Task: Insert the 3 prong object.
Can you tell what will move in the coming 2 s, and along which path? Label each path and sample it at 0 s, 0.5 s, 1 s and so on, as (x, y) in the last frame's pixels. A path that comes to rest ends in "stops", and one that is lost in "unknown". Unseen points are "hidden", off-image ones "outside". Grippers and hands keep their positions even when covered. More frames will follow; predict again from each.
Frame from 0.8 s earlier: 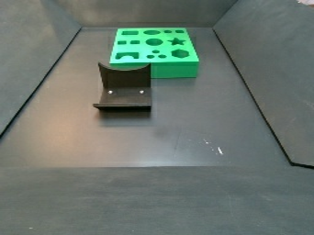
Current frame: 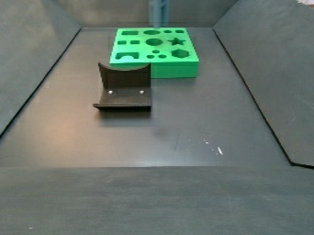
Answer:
blue three-prong peg: (159, 5) (155, 10) (151, 15) (154, 20) (157, 25)

